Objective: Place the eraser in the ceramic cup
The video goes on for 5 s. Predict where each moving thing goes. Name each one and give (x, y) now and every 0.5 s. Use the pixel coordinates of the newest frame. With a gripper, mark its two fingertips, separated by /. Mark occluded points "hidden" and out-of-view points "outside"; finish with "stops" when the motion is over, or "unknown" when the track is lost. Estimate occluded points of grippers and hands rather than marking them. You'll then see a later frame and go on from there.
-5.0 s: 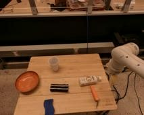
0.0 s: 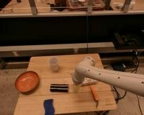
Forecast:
robot's right gripper: (74, 91)/(70, 75) (72, 92)/(69, 76) (70, 93)/(66, 78) (68, 95)/(64, 79) (66, 95)/(63, 80) (65, 95)/(61, 80) (64, 95)/(61, 80) (64, 95)/(61, 80) (64, 94)/(61, 80) (63, 91)/(62, 83) (64, 86)/(63, 85)

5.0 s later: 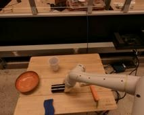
black and white striped eraser: (61, 88) (60, 85) (60, 83) (60, 80) (60, 78) (60, 75) (59, 73) (59, 70) (59, 68) (59, 65) (59, 62)
robot's right gripper: (64, 86)/(63, 85) (65, 84)/(65, 83) (68, 77)/(68, 76) (68, 72)/(67, 70) (67, 67)/(66, 66) (65, 65)/(65, 63) (63, 63)/(63, 62) (62, 62)/(62, 61) (62, 61)/(62, 60) stops

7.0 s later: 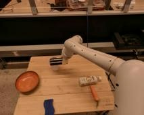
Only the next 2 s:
black and white striped eraser: (59, 61) (58, 60) (57, 59) (58, 59) (58, 58)
robot's right gripper: (62, 60)/(62, 57) (61, 61)/(60, 55) (60, 57)/(60, 56) (62, 58)/(61, 54) (62, 62)/(62, 50)

